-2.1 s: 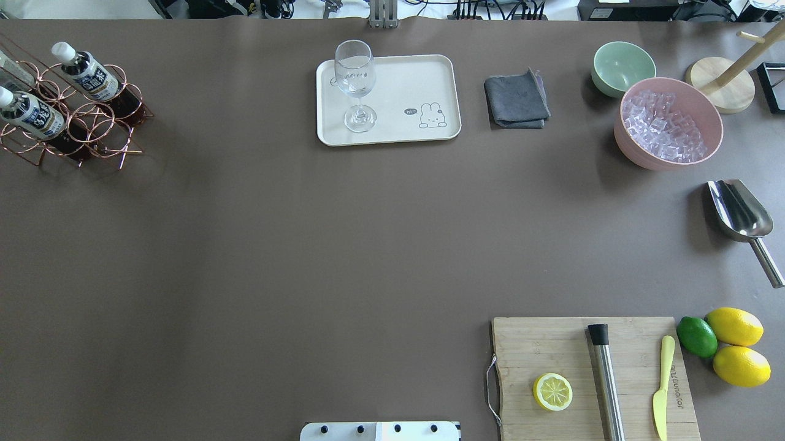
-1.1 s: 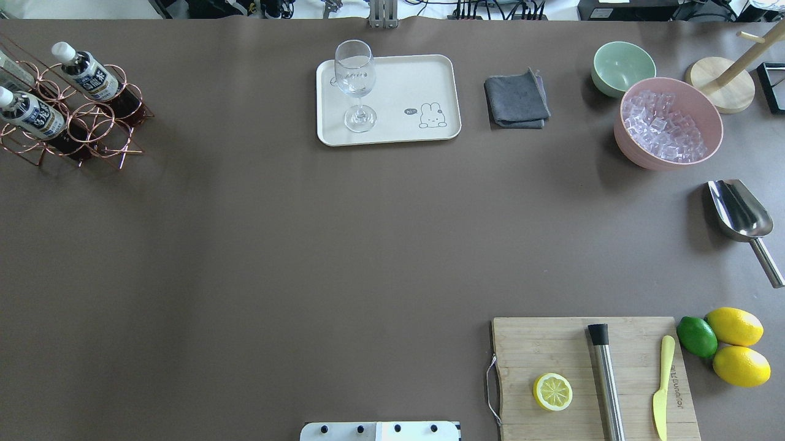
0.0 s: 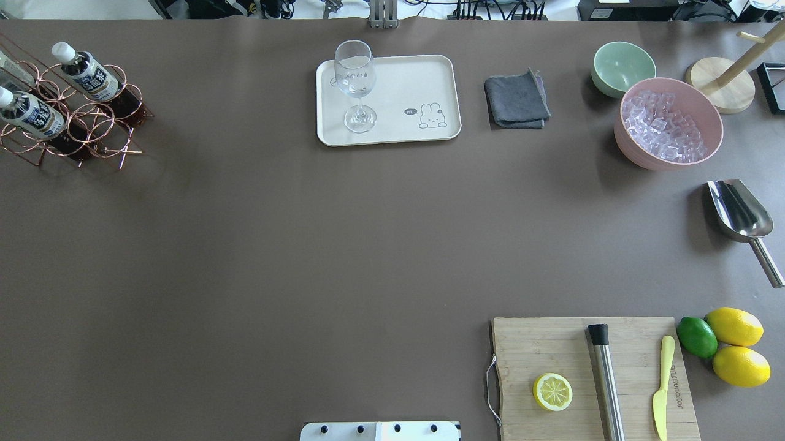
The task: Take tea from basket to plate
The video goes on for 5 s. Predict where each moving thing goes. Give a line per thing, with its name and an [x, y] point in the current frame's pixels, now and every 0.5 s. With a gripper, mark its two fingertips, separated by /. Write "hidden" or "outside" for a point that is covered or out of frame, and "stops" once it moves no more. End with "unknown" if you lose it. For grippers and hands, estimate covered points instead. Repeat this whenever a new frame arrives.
robot's right gripper: outside outside outside outside outside outside outside outside outside [769, 140]/outside [679, 132]/[711, 125]

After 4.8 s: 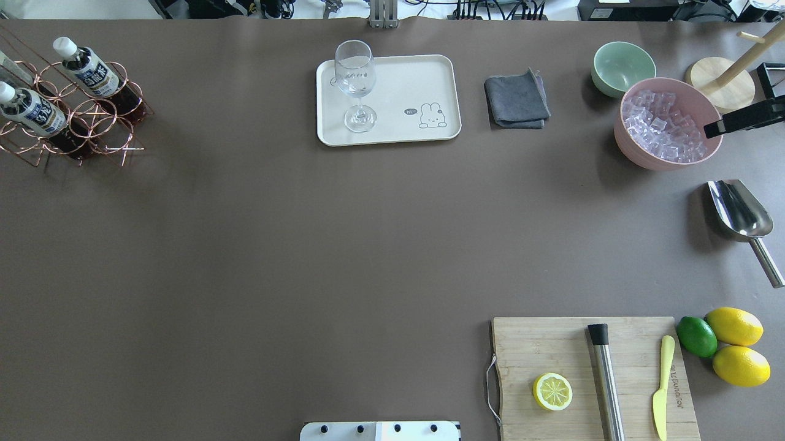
copper wire basket: [67, 105] [70, 104] [112, 130] [157, 158] [275, 211] [342, 239] [359, 257] [371, 267] [382, 277] [388, 282] [389, 282]
tea bottle with white cap: [103, 81] [104, 74] [154, 98] [207, 124] [326, 172] [392, 201] [407, 221] [419, 231] [429, 238] [435, 242] [435, 240]
tea bottle with white cap: [45, 120] [47, 120] [96, 145] [149, 172] [274, 227] [343, 257] [356, 273] [369, 284] [381, 294] [388, 299] [389, 298]
tea bottle with white cap: [17, 80] [17, 81] [60, 104] [107, 129] [220, 180] [283, 209] [301, 221] [314, 232] [326, 244] [332, 250] [333, 249]
robot's left gripper: outside outside [29, 64]/[31, 53] [170, 121]/[171, 108] [297, 171]/[296, 157] [337, 188]/[335, 175] [369, 228]/[367, 215] [381, 236]/[380, 223] [392, 244]/[390, 231] [393, 251]/[391, 238] [395, 253]/[393, 240]
robot's right gripper: [715, 135]/[750, 127] [607, 137]/[636, 131] [513, 182]/[535, 160] [494, 211]/[512, 170] [504, 222]/[519, 180] [507, 229]/[521, 187] [506, 232]/[520, 190] [504, 237]/[518, 195] [502, 233]/[517, 191] [493, 230]/[508, 183] [465, 248]/[484, 199]

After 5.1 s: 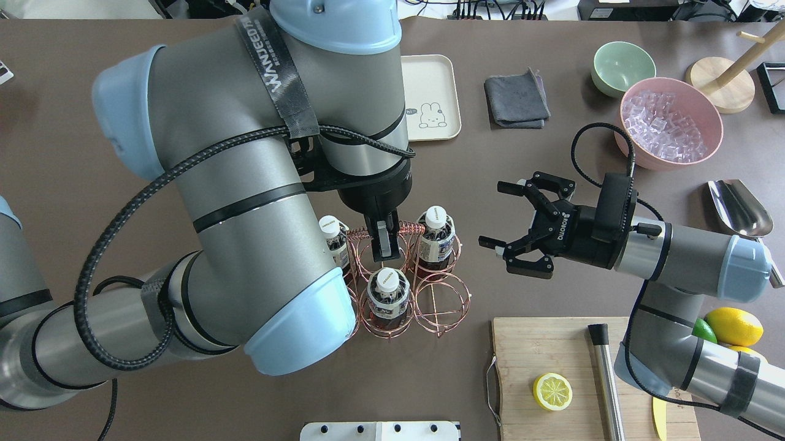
tea bottle with white cap: [435, 240] [439, 245] [440, 247] [440, 247] [441, 245] [441, 243] [442, 240] [444, 237] [451, 225] [459, 212] [468, 189]
robot's left gripper: [395, 253]/[393, 240] [397, 258]/[395, 245] [398, 262]/[396, 249] [396, 263]/[394, 250] [395, 264]/[393, 251] [398, 273]/[396, 260] [400, 278]/[398, 265] [399, 279]/[397, 266] [395, 278]/[393, 265] stops
robot's right gripper: [458, 253]/[478, 203] [440, 263]/[463, 214] [432, 259]/[456, 210] [423, 247]/[446, 203] [424, 238]/[442, 206] [428, 227]/[438, 210] [432, 221]/[442, 203] [431, 216]/[442, 197] [437, 199]/[449, 179] [450, 178]/[463, 159] [472, 132]/[485, 116]

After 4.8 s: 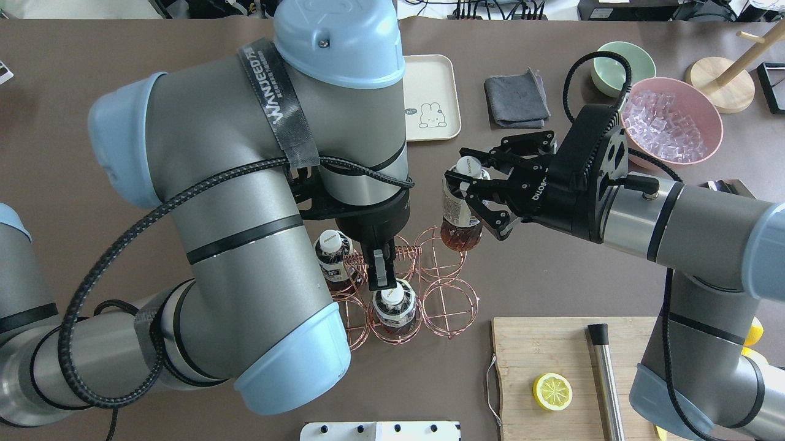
copper wire basket: [392, 289] [389, 287] [336, 248] [218, 169] [126, 123] [57, 91] [75, 108] [85, 115] stops
tea bottle with white cap: [464, 205] [475, 163] [474, 113] [455, 67] [439, 62] [426, 61] [423, 69] [422, 72] stops
tea bottle with white cap: [395, 307] [390, 304] [334, 264] [209, 183] [104, 134] [24, 97] [43, 116] [51, 126] stops
tea bottle with white cap: [335, 261] [331, 259] [277, 220] [161, 139] [75, 94] [8, 60] [21, 73] [27, 81] stops
robot's left gripper: [390, 280]/[388, 267] [366, 253]/[364, 240] [233, 157]/[233, 144] [20, 65]/[25, 53] outside outside outside outside outside outside outside
robot's right gripper: [463, 151]/[476, 133] [465, 98]/[479, 84] [452, 41]/[467, 31] outside outside [423, 16]/[438, 10] [419, 32]/[434, 26] [419, 38]/[435, 31] [411, 46]/[451, 30] [408, 53]/[449, 34] [433, 89]/[471, 66]

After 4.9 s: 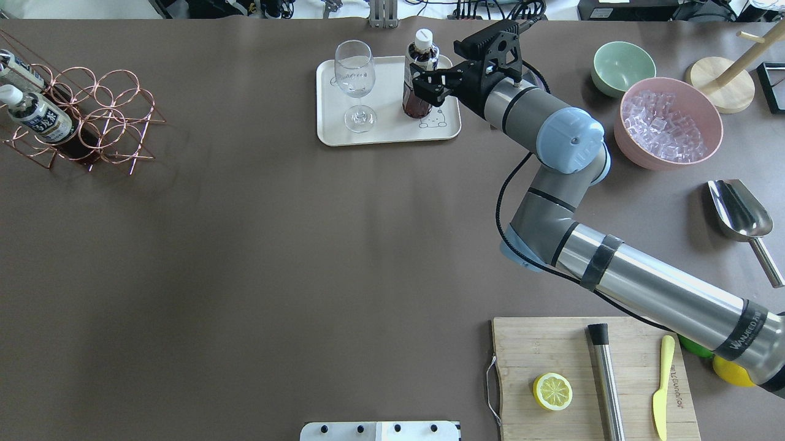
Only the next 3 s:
robot's right gripper: [429, 84]/[467, 62] [488, 123]/[523, 100] [611, 128]/[649, 114] [723, 188]/[768, 182] outside outside outside

